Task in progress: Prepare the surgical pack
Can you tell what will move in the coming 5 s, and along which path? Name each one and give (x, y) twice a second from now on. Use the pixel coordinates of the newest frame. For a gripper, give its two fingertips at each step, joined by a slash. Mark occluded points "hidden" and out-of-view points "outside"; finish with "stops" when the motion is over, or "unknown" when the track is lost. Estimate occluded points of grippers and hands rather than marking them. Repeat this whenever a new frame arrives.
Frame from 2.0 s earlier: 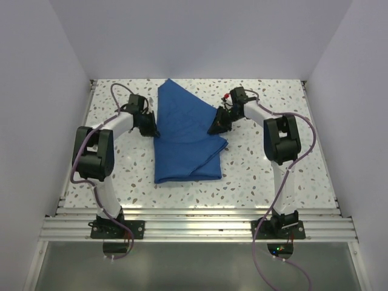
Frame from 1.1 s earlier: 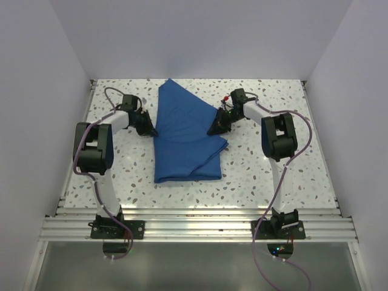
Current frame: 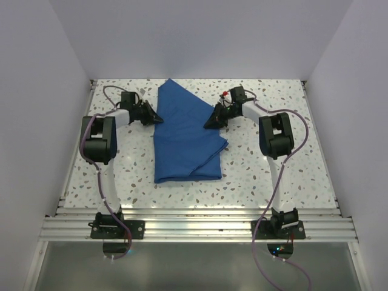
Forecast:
blue surgical wrap: (186, 136) (186, 136) (186, 136) (186, 136) (186, 136) (186, 136) (186, 136) (186, 135) (186, 134) (187, 137) (188, 150)
robot's left gripper: (162, 120)/(162, 120) (160, 104)/(163, 102) (170, 104)/(170, 104) (153, 97)/(154, 96) (151, 88)/(159, 83) (156, 93)/(166, 88) (161, 93)/(164, 92) (164, 92)/(164, 92) (166, 81)/(166, 81) (162, 93)/(162, 93) (160, 121)/(160, 121)
robot's right gripper: (205, 127)/(206, 128) (199, 111)/(203, 115) (192, 114)/(194, 117) (205, 116)/(207, 119) (205, 113)/(209, 118) (214, 106)/(221, 112) (217, 106)/(223, 112) (208, 110)/(213, 113) (210, 112)/(210, 113) (214, 113)/(214, 113) (218, 131)/(219, 131)

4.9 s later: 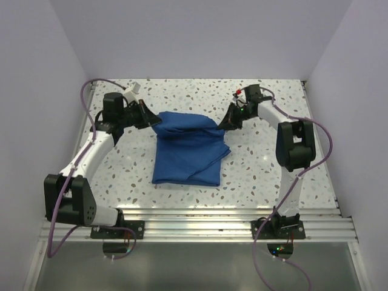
blue surgical wrap: (188, 149) (188, 160) (187, 166) (186, 166) (183, 161) (179, 158) (178, 159) (178, 154) (177, 151) (173, 147) (170, 145)
robot's left gripper: (160, 120)/(160, 120) (157, 140)/(157, 140) (154, 150)/(154, 150) (154, 141)/(154, 141) (154, 131)/(154, 131) (152, 128)/(152, 128) (151, 122)/(151, 122) (154, 106)/(154, 106) (150, 101)/(150, 101) (154, 97)/(154, 97) (145, 95)/(145, 95)
robot's right gripper: (218, 130)/(218, 130) (220, 143)/(220, 143) (219, 151)/(219, 151) (221, 144)/(232, 148) (213, 178)/(214, 178) (204, 191)/(204, 191) (189, 155)/(189, 155) (185, 150)/(185, 150) (186, 154)/(186, 154) (183, 155)/(183, 155) (175, 144)/(175, 144)

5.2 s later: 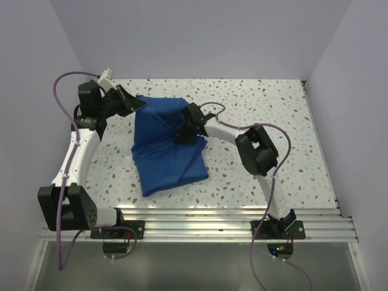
blue surgical wrap: (169, 144) (169, 151) (168, 152) (164, 158) (164, 164) (157, 166) (157, 166) (157, 167) (156, 168) (157, 168) (163, 172)
robot's left gripper: (145, 102)/(145, 102) (143, 126)/(143, 126) (143, 127)/(143, 127) (145, 132)/(145, 132) (151, 151)/(151, 151) (154, 163)/(154, 163) (164, 171)/(164, 171) (157, 176)/(163, 178) (147, 162)/(154, 161) (143, 167)/(150, 164) (141, 167)/(147, 164)
robot's right gripper: (176, 141)/(177, 141) (178, 141)/(178, 141) (195, 143)/(195, 143) (196, 187)/(196, 187) (184, 184)/(184, 184) (176, 179)/(176, 179) (179, 177)/(179, 177) (204, 166)/(207, 167) (181, 173)/(192, 173) (186, 177)/(188, 177) (193, 177)/(193, 177)

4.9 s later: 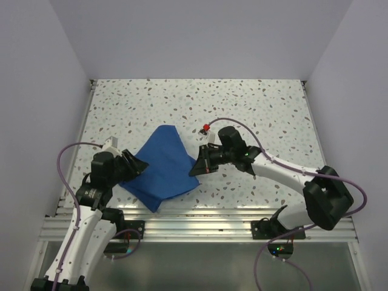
blue surgical wrap: (161, 170) (173, 178) (172, 178) (172, 178) (173, 178) (173, 178) (173, 178) (172, 176) (171, 176) (170, 175) (168, 174)
robot's left gripper: (141, 167)/(147, 164) (153, 171)/(154, 170) (160, 173)/(161, 172) (155, 149)/(163, 150) (181, 173)/(194, 179) (182, 178)/(196, 187) (182, 180)/(196, 191) (180, 180)/(190, 188) (184, 181)/(186, 183) (182, 178)/(185, 179) (182, 176)/(184, 178)
robot's right gripper: (190, 174)/(190, 174) (201, 197)/(201, 197) (200, 199)/(200, 199) (195, 195)/(205, 192) (211, 179)/(227, 179) (218, 183)/(234, 184) (217, 184)/(232, 185) (216, 185)/(231, 186) (211, 185)/(225, 187) (200, 189)/(201, 189) (181, 191)/(181, 191)

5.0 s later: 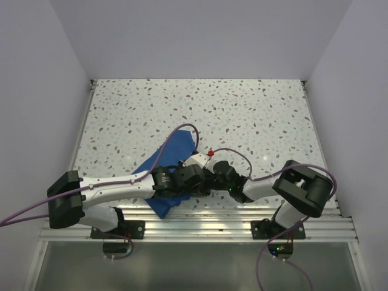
blue surgical wrap: (169, 174) (166, 173) (166, 172) (173, 172) (174, 172) (174, 171) (174, 170) (175, 171) stops
robot's left gripper: (182, 176)/(184, 178) (180, 176)/(182, 178) (180, 175)/(182, 177) (186, 172)/(188, 174) (189, 174)/(191, 175) stops
robot's right gripper: (182, 191)/(182, 191) (171, 188)/(171, 188) (173, 186)/(173, 186) (194, 185)/(194, 185) (192, 184)/(192, 184) (184, 178)/(184, 178) (190, 178)/(190, 178) (199, 187)/(199, 187) (184, 189)/(184, 189) (176, 191)/(176, 191) (195, 192)/(195, 192)

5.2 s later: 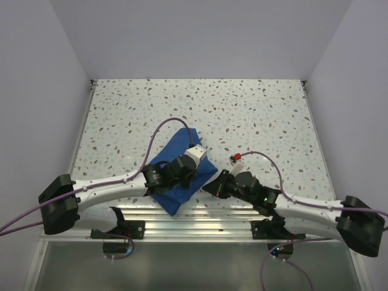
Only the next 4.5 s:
robot's left gripper: (191, 174)/(193, 176) (193, 185)/(196, 188) (190, 191)/(195, 194) (185, 204)/(185, 204) (174, 195)/(174, 195) (174, 182)/(174, 182) (171, 186)/(171, 186) (172, 186)/(172, 186) (172, 186)/(172, 186) (161, 182)/(161, 182)
robot's right gripper: (203, 187)/(203, 187) (214, 178)/(214, 178) (206, 176)/(206, 176) (198, 190)/(198, 190) (200, 193)/(200, 193) (202, 157)/(207, 156) (210, 153)/(211, 153) (207, 154)/(212, 154) (212, 149)/(217, 149) (209, 153)/(214, 154)

